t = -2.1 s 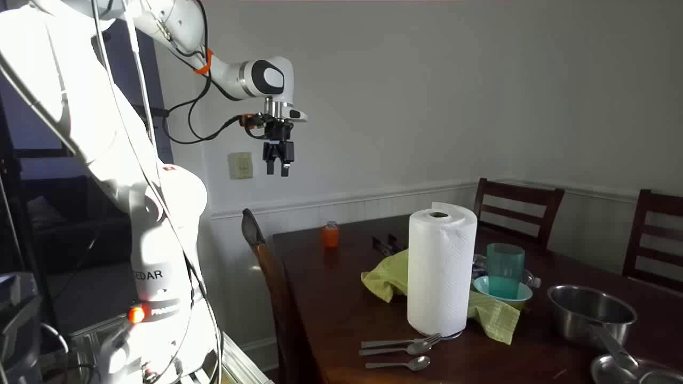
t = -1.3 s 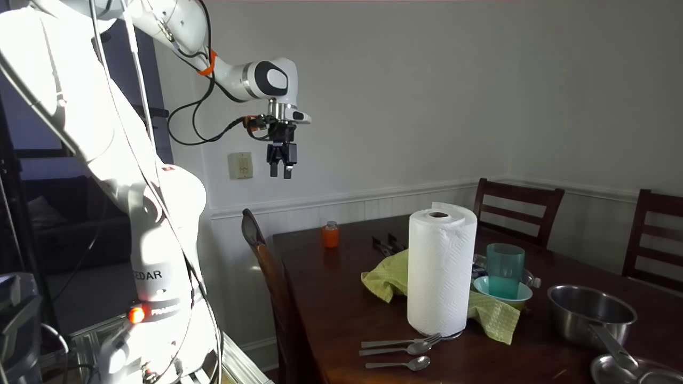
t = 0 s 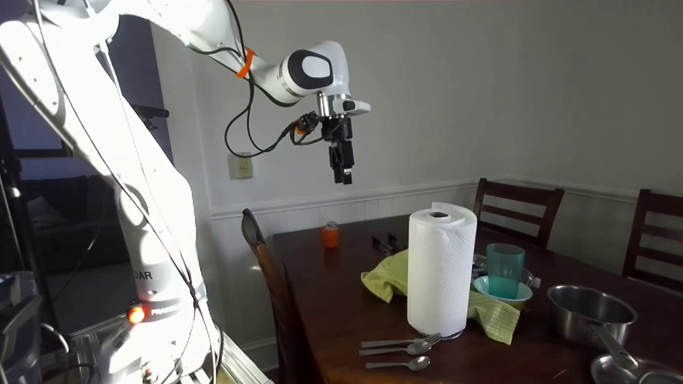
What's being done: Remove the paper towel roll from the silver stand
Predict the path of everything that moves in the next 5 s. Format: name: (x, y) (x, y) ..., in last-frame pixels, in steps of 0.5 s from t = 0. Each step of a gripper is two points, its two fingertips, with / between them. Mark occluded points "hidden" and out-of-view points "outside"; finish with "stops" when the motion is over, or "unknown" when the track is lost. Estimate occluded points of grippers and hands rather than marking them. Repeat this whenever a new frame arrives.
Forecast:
white paper towel roll: (440, 271) (440, 271) (440, 271) (440, 271) (440, 271) (440, 271) (440, 271) (442, 271) (444, 268) (447, 253) (451, 232)
gripper: (349, 183)/(341, 182) (382, 194)/(378, 188) (407, 202)/(404, 193) (414, 210)/(411, 200) (433, 227)/(429, 214) (440, 231)/(438, 215) (443, 235)/(443, 218) (448, 232)/(447, 220) (448, 226)/(448, 223) (452, 213)/(452, 210) (454, 194)/(453, 192)

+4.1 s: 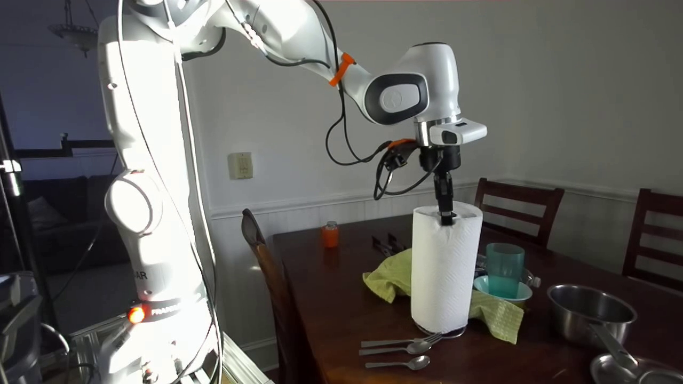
white paper towel roll: (444, 268) (448, 247) (452, 226) (456, 207) (456, 203) (454, 198) (453, 172) (443, 148) (417, 140) (386, 146) (368, 158)
gripper: (449, 225)/(448, 222) (453, 209)/(452, 206) (454, 186)/(454, 184) (457, 153)/(456, 151) (457, 150)/(456, 149) (455, 144)/(454, 143) (454, 116)/(453, 115) (443, 90)/(442, 89) (422, 81)/(420, 81) (394, 87)/(392, 87) (378, 102)/(376, 101)

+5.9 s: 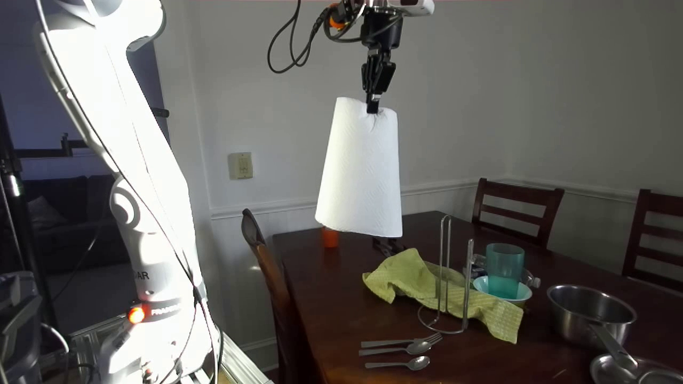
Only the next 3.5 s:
white paper towel roll: (362, 170) (347, 188) (346, 215) (360, 243) (370, 263) (372, 271) (373, 277) (369, 278)
gripper: (373, 113)/(372, 112) (359, 133)/(357, 132) (359, 160)/(357, 159) (367, 191)/(366, 189) (371, 211)/(370, 210) (367, 221)/(367, 220) (369, 218)/(368, 211) (369, 185)/(367, 177)

